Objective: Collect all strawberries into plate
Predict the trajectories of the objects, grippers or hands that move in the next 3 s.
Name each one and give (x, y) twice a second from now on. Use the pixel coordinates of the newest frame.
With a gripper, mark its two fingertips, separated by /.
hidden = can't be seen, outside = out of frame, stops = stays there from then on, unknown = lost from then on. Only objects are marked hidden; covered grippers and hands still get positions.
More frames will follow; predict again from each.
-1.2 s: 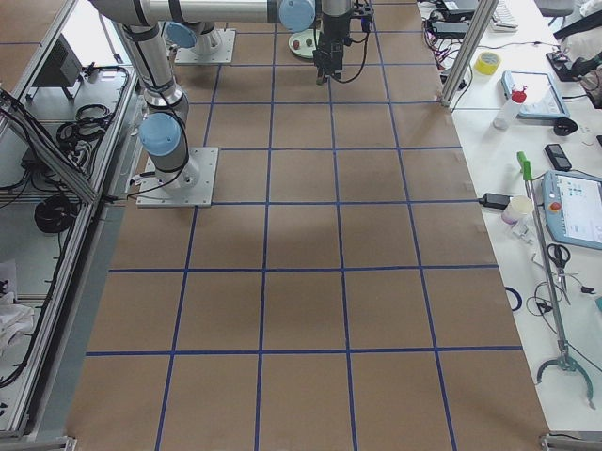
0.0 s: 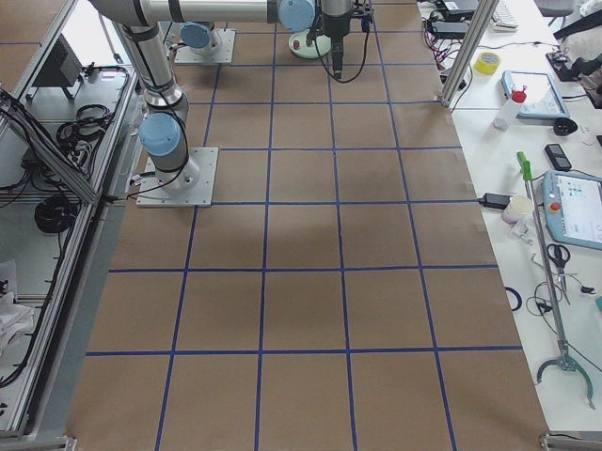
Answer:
robot's left gripper: (310, 34)/(312, 39) (313, 24)/(319, 36) (325, 12)/(332, 24) outside/(331, 4) outside outside outside

